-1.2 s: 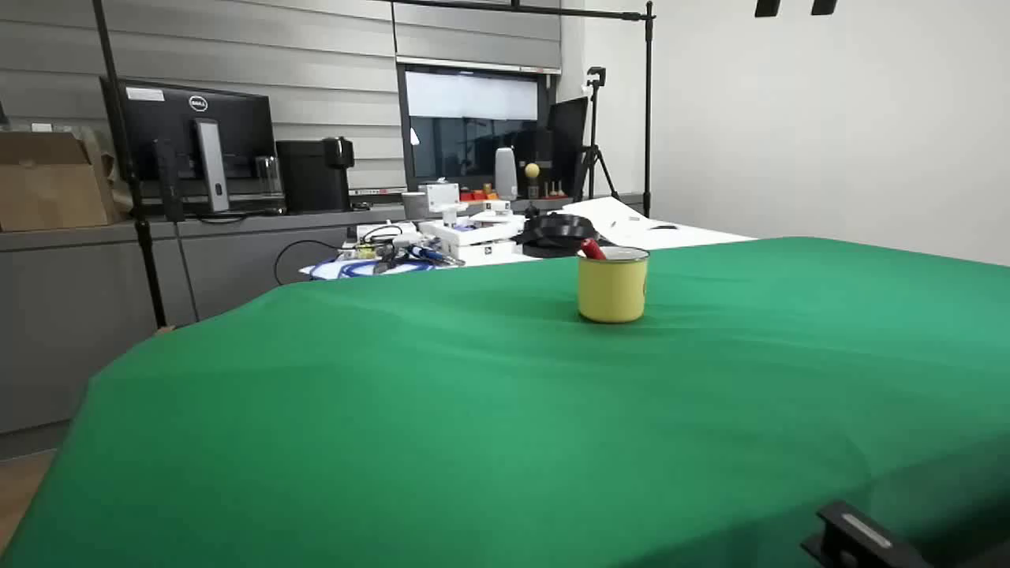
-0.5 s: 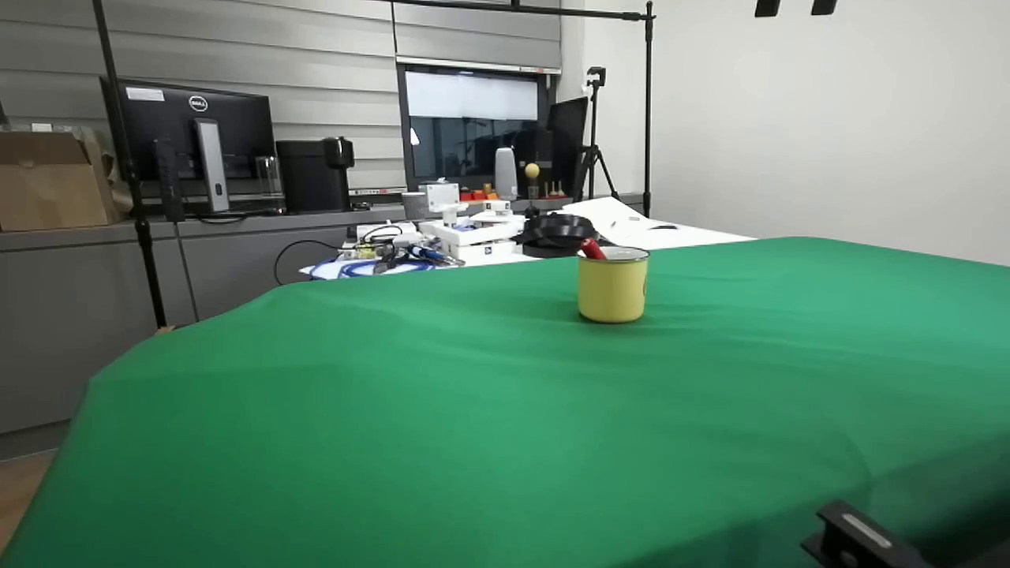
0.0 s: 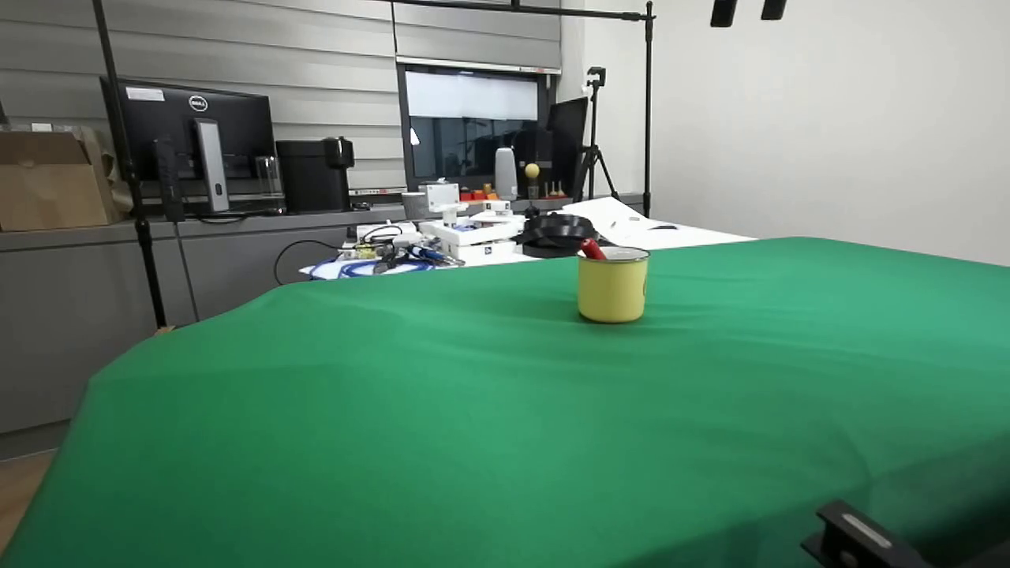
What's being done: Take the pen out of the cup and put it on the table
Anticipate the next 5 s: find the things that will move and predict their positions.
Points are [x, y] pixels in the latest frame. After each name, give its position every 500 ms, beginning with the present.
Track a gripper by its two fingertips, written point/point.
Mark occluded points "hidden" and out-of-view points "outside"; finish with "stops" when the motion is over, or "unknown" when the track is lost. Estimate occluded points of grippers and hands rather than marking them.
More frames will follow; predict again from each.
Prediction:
gripper: [767, 18]/[722, 25] [683, 59]/[645, 74] [614, 121]/[583, 139] [610, 169]/[593, 197] [607, 173]/[590, 201] [604, 172]/[590, 203] [607, 182]/[596, 216] [606, 199]/[596, 236] [598, 205]/[588, 242] [593, 215]/[582, 252] [588, 236]/[582, 256]

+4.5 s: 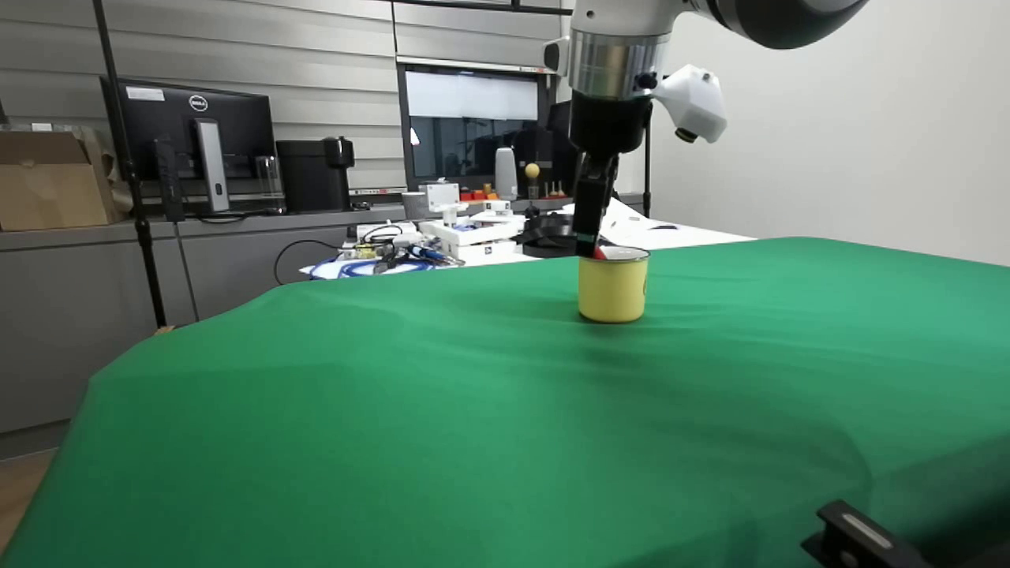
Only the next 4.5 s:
red-capped marker pen: [611, 278] [610, 277] [609, 276] [607, 262] [608, 211] [680, 217] [774, 267] [843, 315] [815, 325] [800, 328]
gripper: [593, 214]/[582, 251] [588, 235]/[582, 257] [587, 239]/[584, 248] [583, 219]/[579, 226] [582, 166]/[575, 173] [653, 173]/[648, 179] [749, 227]/[745, 232] [789, 282]/[786, 287] [750, 303]/[747, 308] [738, 283]/[727, 296]

